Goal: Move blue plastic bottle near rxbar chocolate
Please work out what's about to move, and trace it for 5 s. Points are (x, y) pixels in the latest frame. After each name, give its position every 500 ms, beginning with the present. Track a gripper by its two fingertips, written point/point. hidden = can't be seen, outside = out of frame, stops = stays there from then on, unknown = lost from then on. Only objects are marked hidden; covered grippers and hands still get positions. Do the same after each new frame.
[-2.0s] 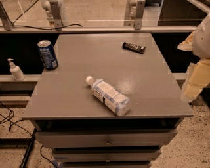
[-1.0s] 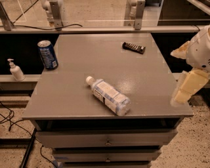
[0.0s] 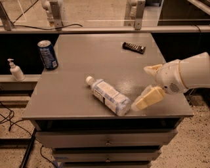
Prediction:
clear plastic bottle with blue label: (109, 96) (109, 96) (109, 96) (107, 94) (118, 87) (136, 79) (143, 73) (153, 59) (164, 46) (169, 37) (171, 38)
robot gripper: (134, 108)/(144, 69) (122, 113)/(136, 75) (115, 120)/(131, 82) (110, 112)/(122, 88) (121, 102)/(131, 84) (138, 91)/(148, 75) (145, 86)/(155, 70) (156, 72)/(166, 57) (166, 58)/(177, 45) (171, 47)/(182, 35) (171, 47)/(182, 36)

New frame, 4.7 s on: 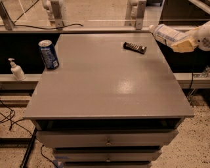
clear plastic bottle with blue label: (171, 36) (171, 39) (166, 42) (161, 43) (155, 44) (148, 44) (141, 44) (139, 44) (143, 40) (147, 40) (148, 43)
black rxbar chocolate bar: (134, 48) (134, 48) (134, 48) (134, 48) (132, 48) (130, 47) (127, 47) stops
robot gripper: (172, 46)/(182, 34) (171, 48)/(181, 37) (167, 51)/(176, 41) (161, 52)/(170, 44) (155, 53)/(163, 44) (148, 54)/(157, 44) (142, 54)/(150, 44) (140, 53)/(148, 44) (144, 50)/(152, 41) (147, 50)/(155, 41) (148, 53)/(156, 43)

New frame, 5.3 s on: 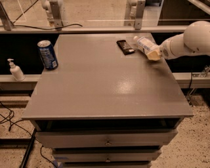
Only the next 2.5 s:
clear plastic bottle with blue label: (148, 47) (145, 48) (144, 48) (141, 49) (140, 49) (140, 50)
robot gripper: (147, 55)/(155, 47) (144, 57)/(153, 48) (143, 57)/(152, 48) (140, 60)/(151, 46) (137, 63)/(150, 43) (136, 65)/(149, 41)

